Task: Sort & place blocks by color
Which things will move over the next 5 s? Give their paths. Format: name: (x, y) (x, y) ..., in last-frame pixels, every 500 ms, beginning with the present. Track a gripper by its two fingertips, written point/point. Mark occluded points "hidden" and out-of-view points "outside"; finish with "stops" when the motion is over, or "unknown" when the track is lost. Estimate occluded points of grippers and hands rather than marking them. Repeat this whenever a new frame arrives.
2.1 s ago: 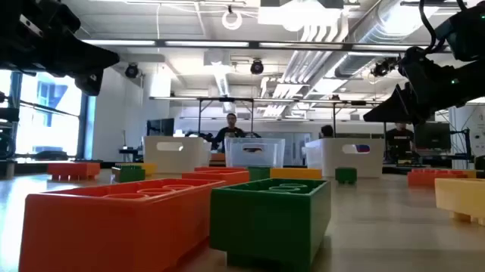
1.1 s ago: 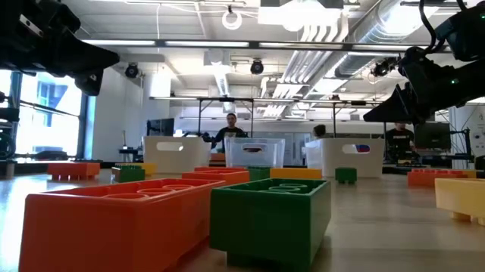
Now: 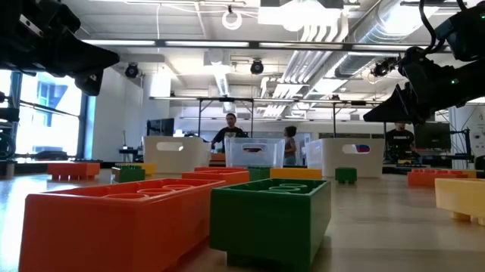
robot's right gripper: (363, 120)/(363, 120) (363, 120)/(363, 120) (363, 120)/(363, 120) (363, 120)/(363, 120) (363, 120)/(363, 120) (363, 120)/(363, 120) (363, 120)/(363, 120) (363, 119)/(363, 119) (362, 116)/(362, 116) (362, 116)/(362, 116) (356, 87)/(357, 99)

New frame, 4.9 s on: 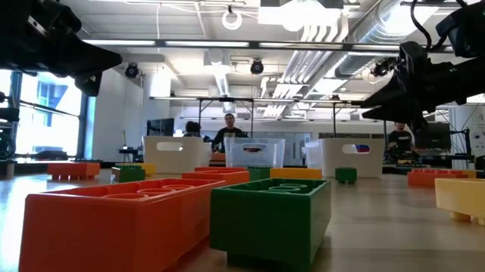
red toy brick: (437, 178) (437, 178) (437, 178) (437, 178) (437, 178) (437, 178) (437, 178) (415, 159) (379, 128) (349, 106) (345, 124)
robot's right gripper: (359, 104)/(361, 113) (360, 54)/(363, 66) (388, 103)/(397, 110) (390, 120)/(402, 127) (398, 141)/(410, 145) (406, 157)/(419, 159) (412, 174)/(426, 172) (421, 187)/(433, 185) (387, 159)/(395, 160) (326, 92)/(334, 93) (329, 107)/(336, 105)

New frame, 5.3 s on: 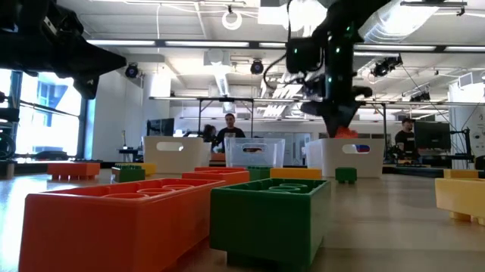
robot's left gripper: (126, 61)/(126, 61) (125, 61)/(125, 61) (126, 63)/(125, 60) (130, 59)/(128, 51) (133, 62)/(132, 57) (148, 75)/(151, 70) (143, 126)/(149, 123) (137, 149)/(145, 147) (138, 157)/(146, 155) (135, 165)/(144, 164) (138, 170)/(147, 169)
robot's right gripper: (334, 140)/(340, 136) (336, 152)/(344, 148) (335, 153)/(344, 147) (328, 122)/(339, 121) (316, 90)/(327, 92) stops

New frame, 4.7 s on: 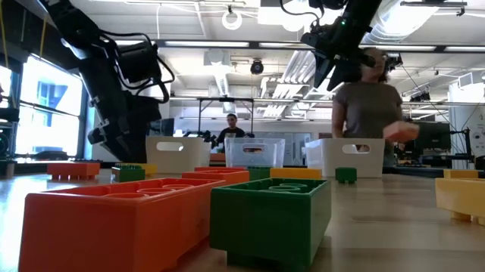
yellow toy brick: (136, 169) (140, 163) (144, 156) (176, 109) (204, 61) (232, 63) (247, 82) (249, 91) (250, 102) (250, 122) (250, 147)
robot's left gripper: (135, 169)/(143, 168) (139, 169)/(147, 167) (145, 160)/(150, 159) (180, 111)/(184, 106) (206, 58)/(209, 52) (235, 57)/(240, 53) (250, 84)/(255, 82) (249, 88)/(253, 87) (250, 87)/(254, 85) (249, 87)/(253, 86) (243, 77)/(247, 75)
robot's right gripper: (316, 88)/(327, 91) (316, 88)/(327, 91) (316, 88)/(327, 91) (284, 62)/(295, 69) (250, 30)/(259, 39) (247, 27)/(254, 38) (245, 51)/(253, 61) (241, 70)/(250, 81) (246, 76)/(255, 86) (248, 80)/(257, 89) (253, 63)/(261, 73)

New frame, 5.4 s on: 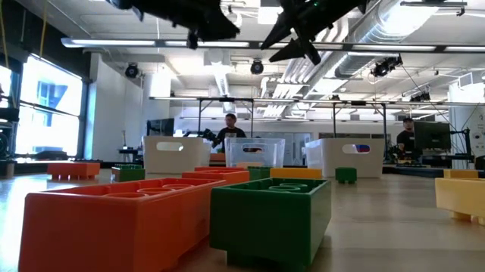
robot's left gripper: (235, 35)/(238, 31) (221, 24)/(222, 18) (217, 46)/(210, 42) (173, 73)/(150, 71) (155, 136)/(128, 138) (146, 163)/(117, 166) (143, 166)/(114, 169) (145, 164)/(118, 168) (147, 158)/(119, 161) (145, 158)/(115, 161) (144, 170)/(114, 174)
robot's right gripper: (261, 48)/(269, 59) (267, 32)/(274, 45) (275, 26)/(281, 42) (276, 27)/(282, 43) stops

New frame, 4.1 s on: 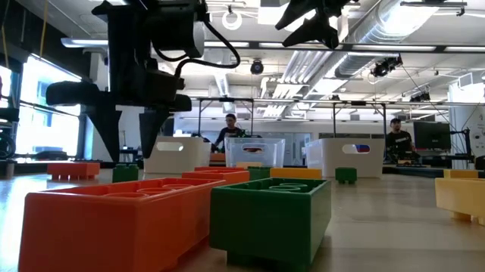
green toy brick: (126, 175) (126, 175) (127, 175) (129, 174) (139, 173) (182, 126) (188, 101) (180, 110) hidden hidden hidden
robot's left gripper: (145, 158)/(117, 161) (145, 158)/(114, 161) (143, 175)/(113, 179) (139, 176)/(117, 180) (140, 174)/(127, 177) (187, 130)/(183, 133) (185, 104)/(187, 107) (175, 114)/(179, 117) (175, 116)/(182, 117) (183, 111)/(189, 109) (173, 105)/(176, 102)
robot's right gripper: (276, 30)/(283, 45) (276, 30)/(283, 45) (276, 29)/(283, 44) (276, 30)/(283, 45) (276, 30)/(283, 45) (276, 30)/(283, 45) (275, 33)/(282, 48) (266, 44)/(273, 59) (255, 36)/(261, 53) (252, 13)/(256, 32) (242, 41)/(246, 56)

